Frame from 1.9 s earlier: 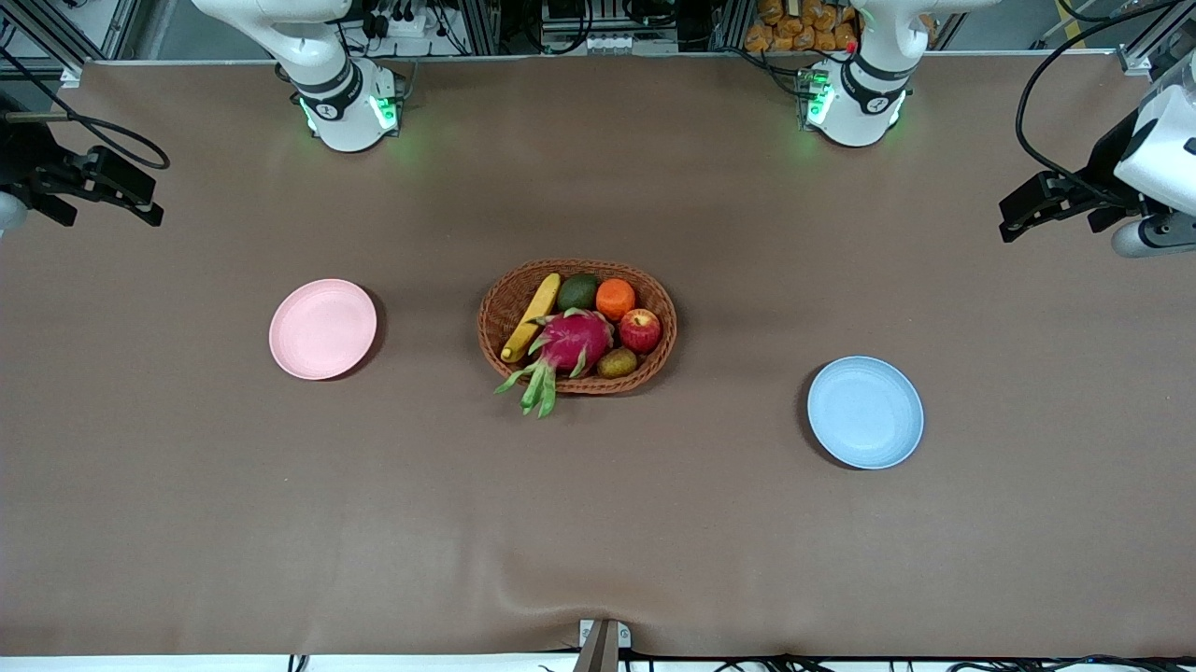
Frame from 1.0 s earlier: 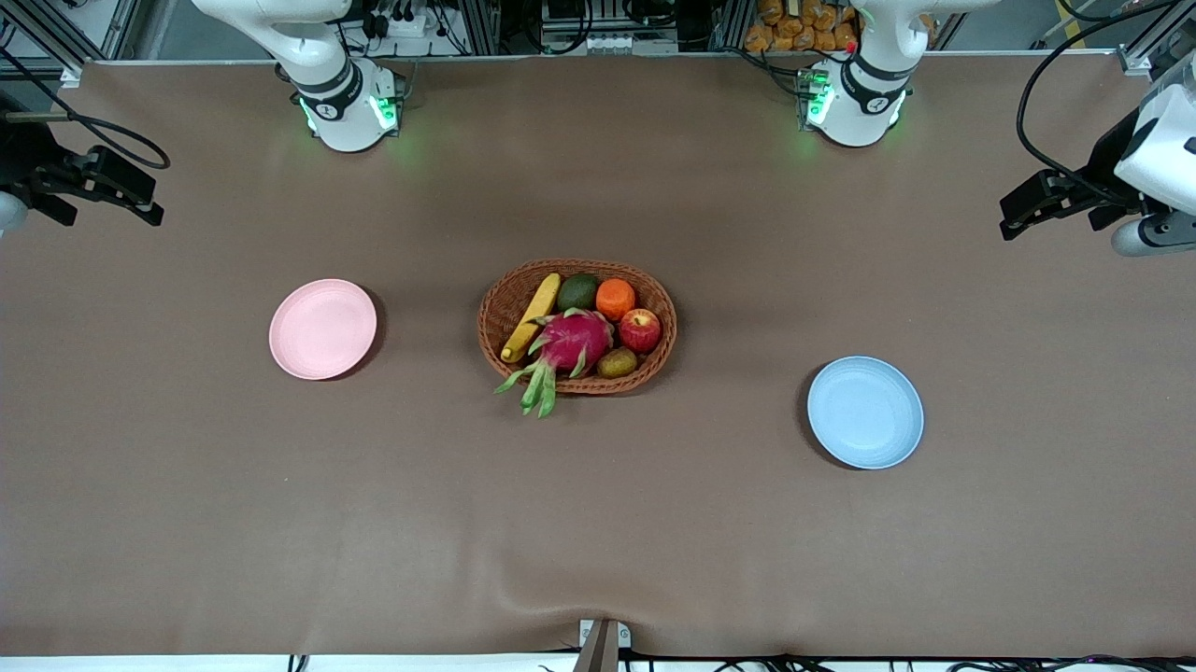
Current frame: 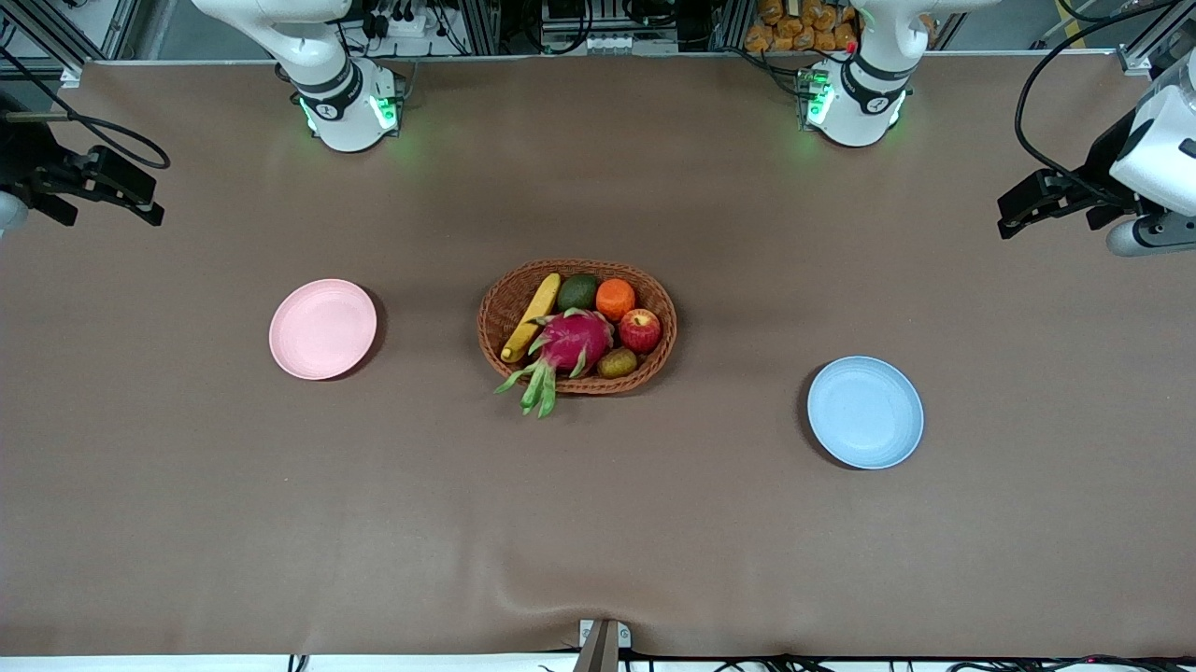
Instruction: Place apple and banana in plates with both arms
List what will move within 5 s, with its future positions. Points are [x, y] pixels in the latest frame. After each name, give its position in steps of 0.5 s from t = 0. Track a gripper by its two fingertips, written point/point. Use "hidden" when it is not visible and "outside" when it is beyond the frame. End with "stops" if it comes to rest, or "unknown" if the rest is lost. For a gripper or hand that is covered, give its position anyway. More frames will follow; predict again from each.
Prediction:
robot's left gripper: [1005, 232]/[1086, 223] [1005, 232]/[1086, 223] [1002, 232]/[1083, 223] [1001, 231]/[1082, 223] [999, 231]/[1080, 223] [997, 234]/[1078, 225] [997, 235]/[1077, 226] [990, 239]/[1069, 231] [986, 242]/[1064, 235] stops

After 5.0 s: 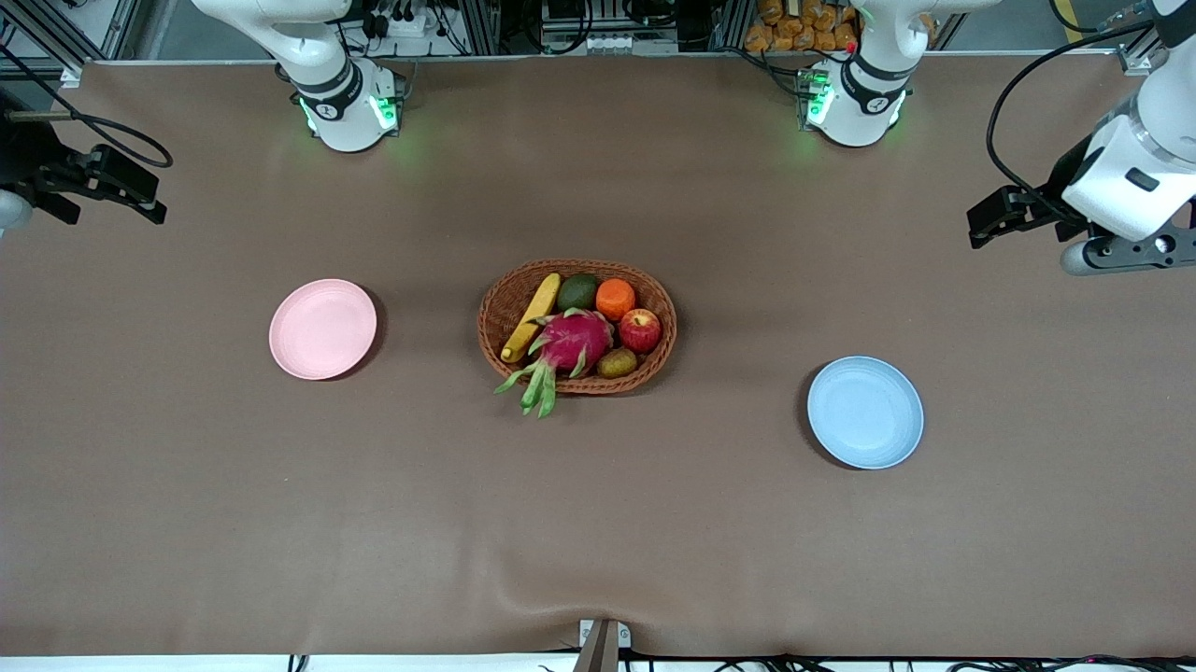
robot's left gripper: [976, 242]/[1054, 234] [946, 243]/[1023, 233] [891, 274]/[965, 266] [801, 300]/[868, 290] [746, 304]/[808, 287] [698, 317]/[754, 296] [656, 320]/[707, 297] [640, 324]/[688, 301] [634, 332]/[680, 309] [623, 336]/[666, 313] [620, 338]/[662, 316]

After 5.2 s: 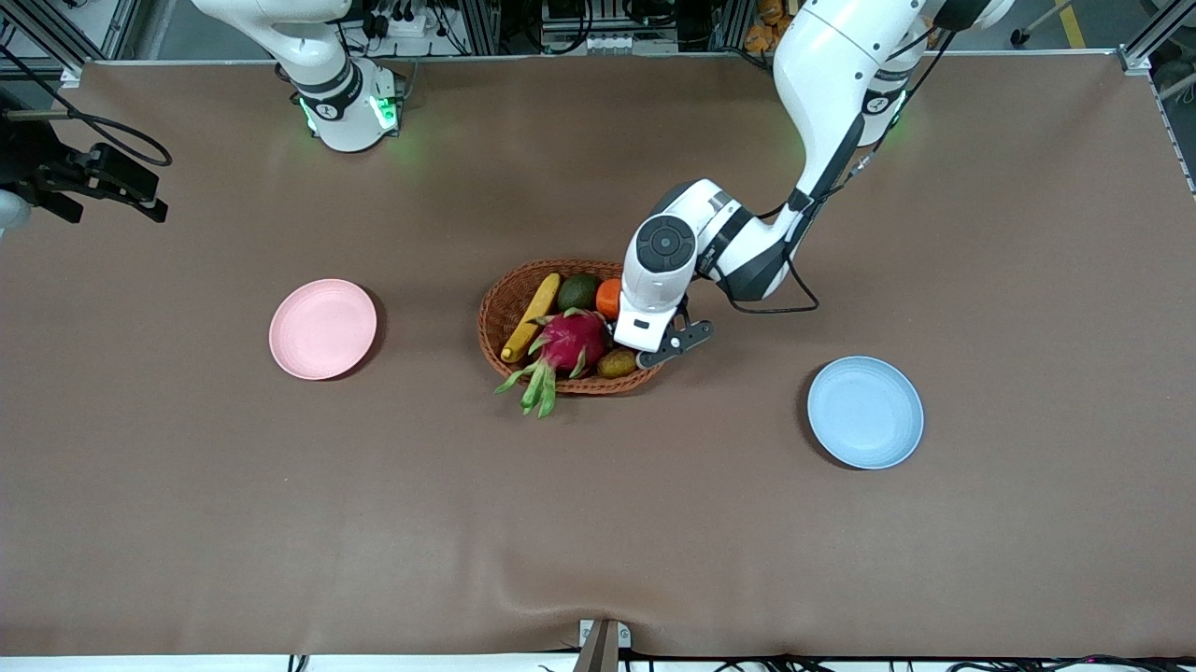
red apple: hidden hidden hidden hidden hidden [770, 327] [844, 346] [896, 370] [887, 388] [886, 396] [879, 401]
robot's left gripper: [618, 338]/[661, 316] [619, 338]/[661, 316] [621, 339]/[657, 320] [622, 338]/[654, 321] [643, 317]/[678, 297] [728, 326]/[767, 304] [845, 355]/[887, 338] [890, 380]/[929, 365] [874, 396]/[912, 383] [866, 403]/[904, 392] [860, 405]/[898, 394]
robot's right gripper: [83, 215]/[161, 214] [83, 215]/[161, 214] [83, 215]/[161, 214] [83, 215]/[161, 214] [83, 215]/[161, 215] [113, 235]/[190, 227] [205, 242]/[269, 247] [327, 267]/[378, 285] [438, 289]/[483, 314] [477, 297]/[512, 319] [490, 311]/[520, 332]

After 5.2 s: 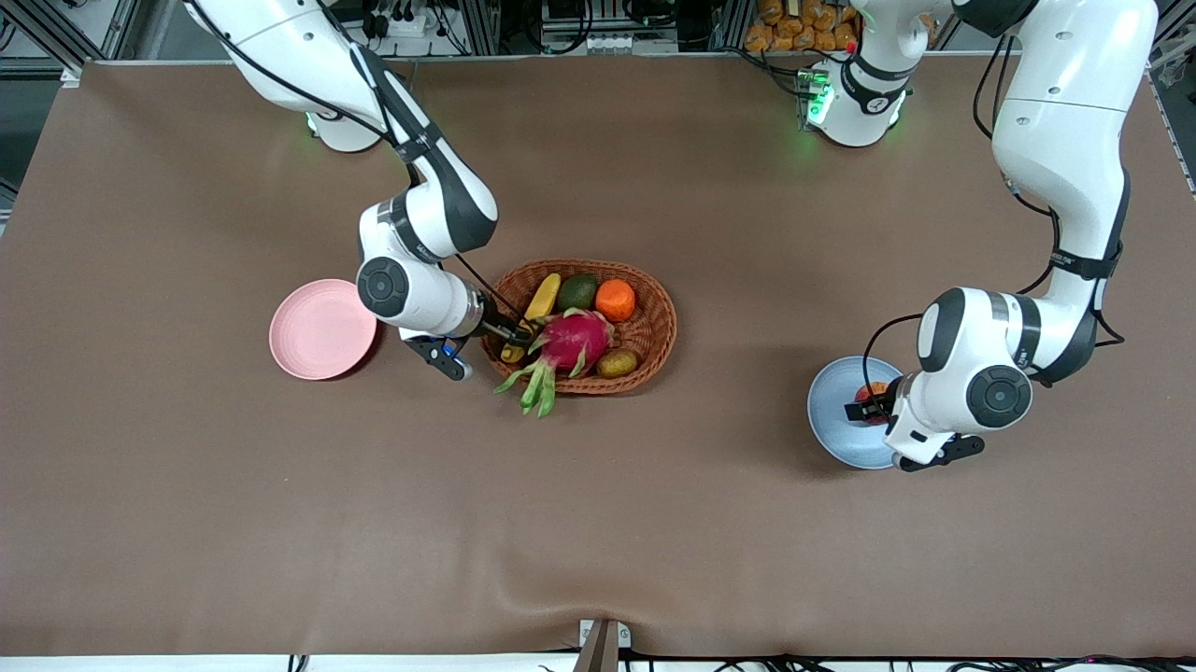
yellow banana: [533, 317] [532, 317] [531, 317] [531, 310] [488, 296] [377, 327] [308, 338] [323, 331] [335, 325] stops
robot's left gripper: [857, 407]/[903, 393] [863, 416]/[913, 401] [889, 402]/[944, 385] [899, 379]/[960, 362] [930, 339]/[996, 320] [952, 282]/[1028, 267] [962, 270]/[1039, 256] [977, 266]/[1057, 254] [991, 246]/[1070, 238] [990, 244]/[1069, 236] [989, 230]/[1067, 223]
robot's right gripper: [494, 312]/[524, 333] [501, 322]/[529, 343] [515, 330]/[529, 340] [514, 324]/[529, 335] [474, 313]/[492, 323] [357, 349]/[378, 353] [296, 359]/[316, 361] [317, 343]/[335, 345] [301, 346]/[341, 350] [223, 373]/[287, 372] [117, 272]/[196, 271]

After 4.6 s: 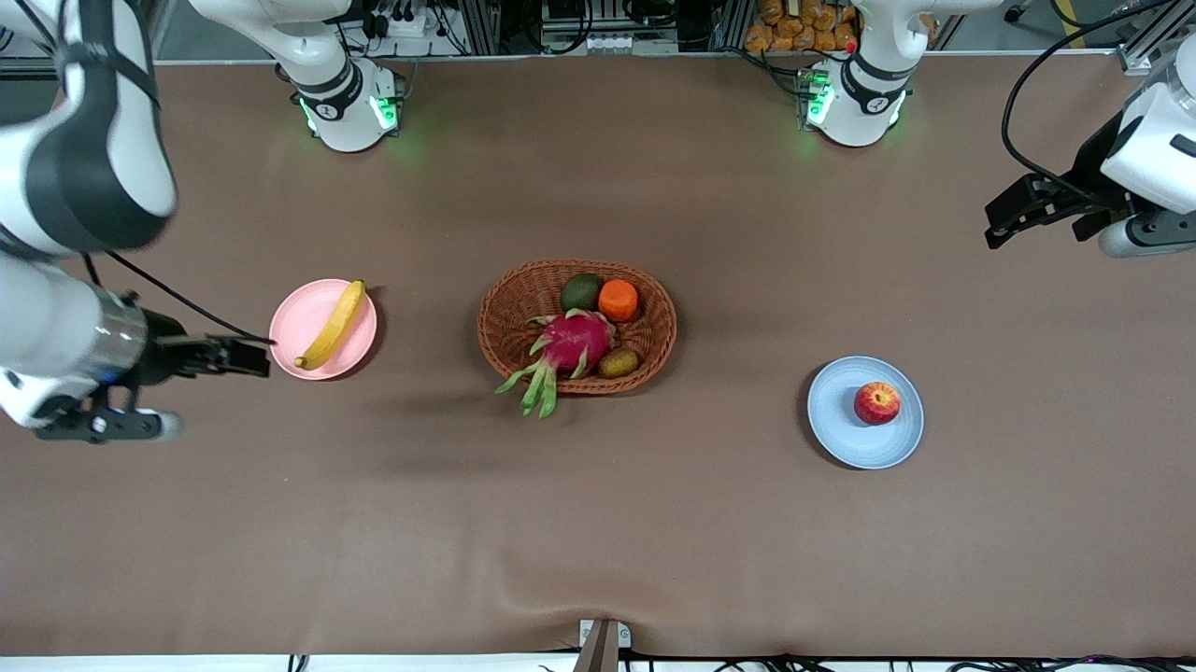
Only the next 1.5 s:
robot's right gripper: [198, 370]/[265, 369] [89, 247]/[170, 247] [92, 228]/[169, 229] [72, 231]/[155, 227]

